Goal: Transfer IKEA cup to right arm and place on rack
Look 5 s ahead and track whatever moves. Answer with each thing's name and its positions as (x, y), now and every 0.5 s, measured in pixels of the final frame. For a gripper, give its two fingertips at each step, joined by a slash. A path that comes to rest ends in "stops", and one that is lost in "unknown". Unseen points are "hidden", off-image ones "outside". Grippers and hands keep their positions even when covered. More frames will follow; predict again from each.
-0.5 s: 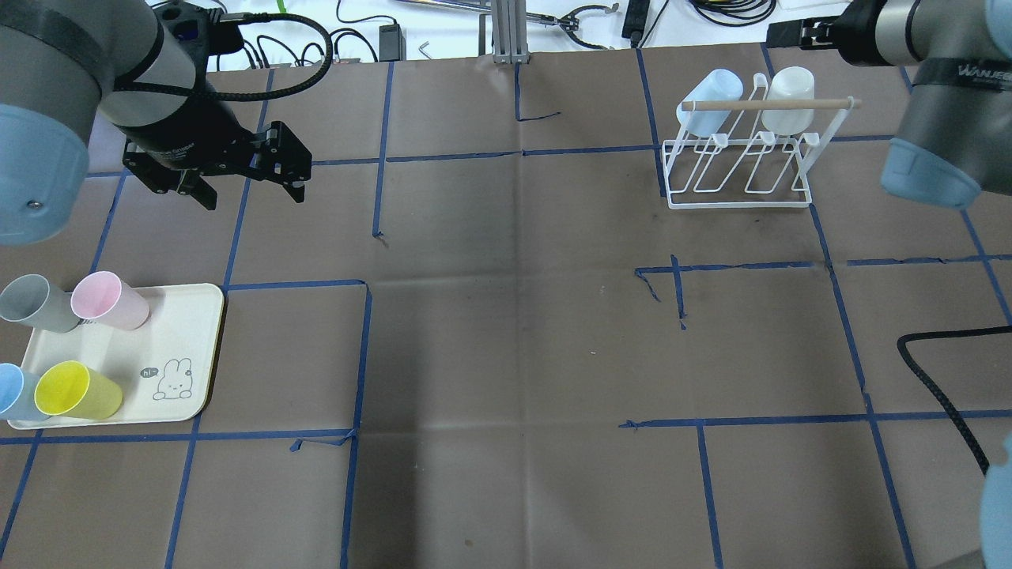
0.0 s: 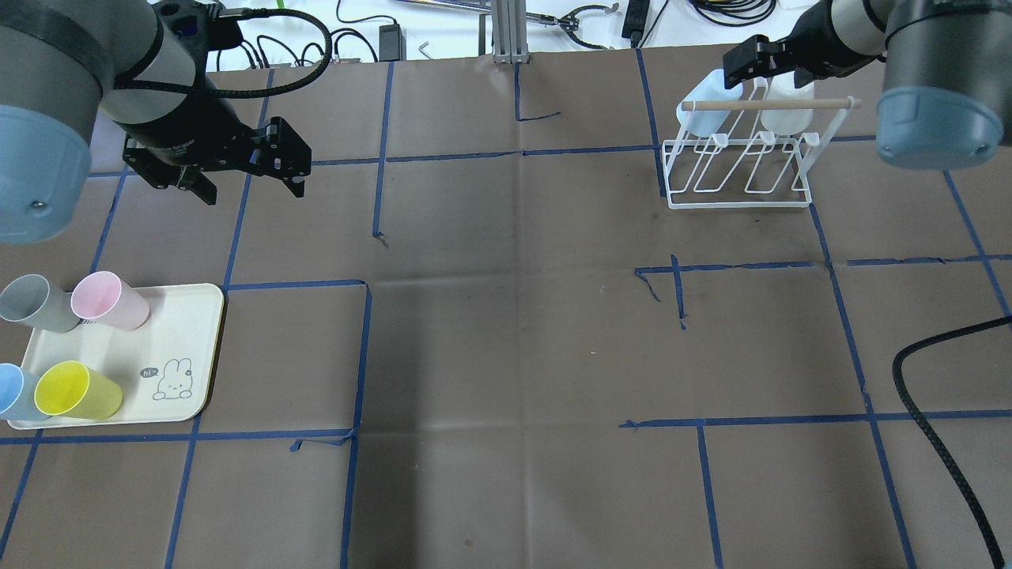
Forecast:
robot's left gripper: (218, 198)/(298, 191) (219, 200)/(299, 193) (219, 200)/(299, 192) (220, 201)/(299, 193) (219, 201)/(299, 193) (221, 206)/(301, 197) (229, 217)/(308, 210) (224, 221)/(303, 217) stops
robot's right gripper: (727, 82)/(792, 82) (715, 126)/(790, 125) (694, 142)/(777, 141) (658, 176)/(742, 166) (667, 202)/(750, 192) (683, 197)/(769, 193) (676, 180)/(762, 176) stops

